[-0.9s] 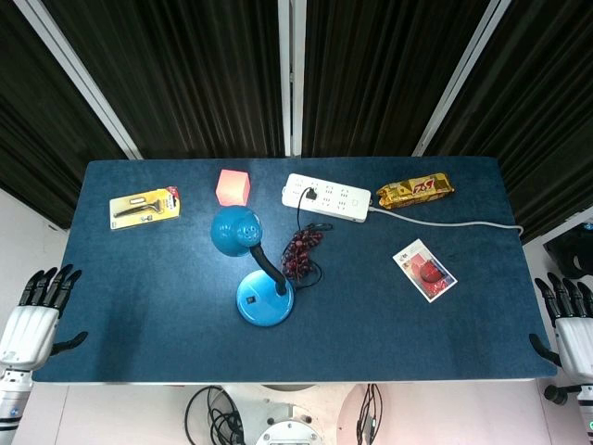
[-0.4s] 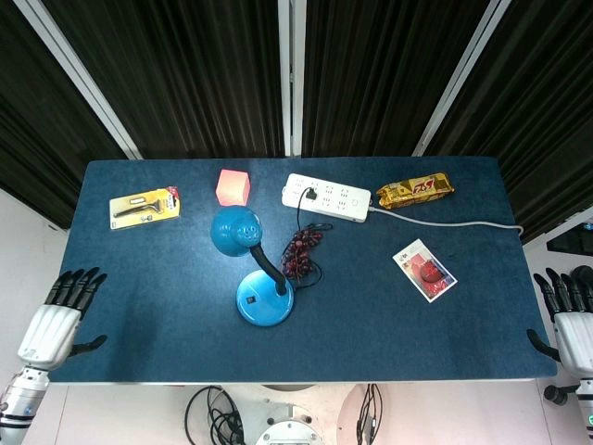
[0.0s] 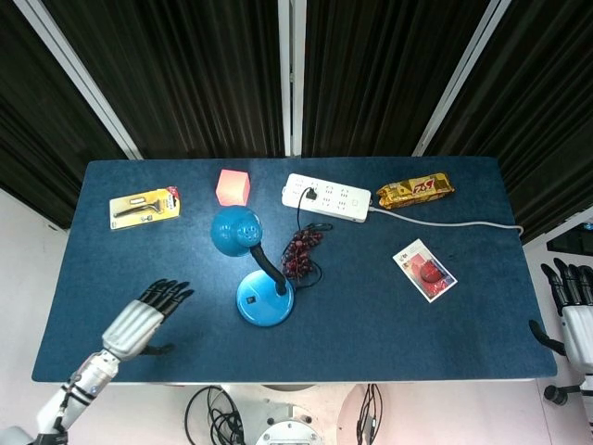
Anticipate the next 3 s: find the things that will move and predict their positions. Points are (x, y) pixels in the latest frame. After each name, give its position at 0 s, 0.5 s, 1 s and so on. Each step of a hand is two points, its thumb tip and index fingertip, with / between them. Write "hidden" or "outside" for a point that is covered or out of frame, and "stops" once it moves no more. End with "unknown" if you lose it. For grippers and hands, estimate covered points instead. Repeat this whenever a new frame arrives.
left robot hand: (172, 348)/(193, 291) (213, 355)/(240, 304) (224, 353)/(252, 302) (228, 352)/(254, 301) (232, 353)/(257, 303) stops
right robot hand: (532, 322)/(543, 265) (536, 333)/(548, 276) (536, 336)/(547, 280) (537, 335)/(548, 280) (541, 332)/(551, 279) stops

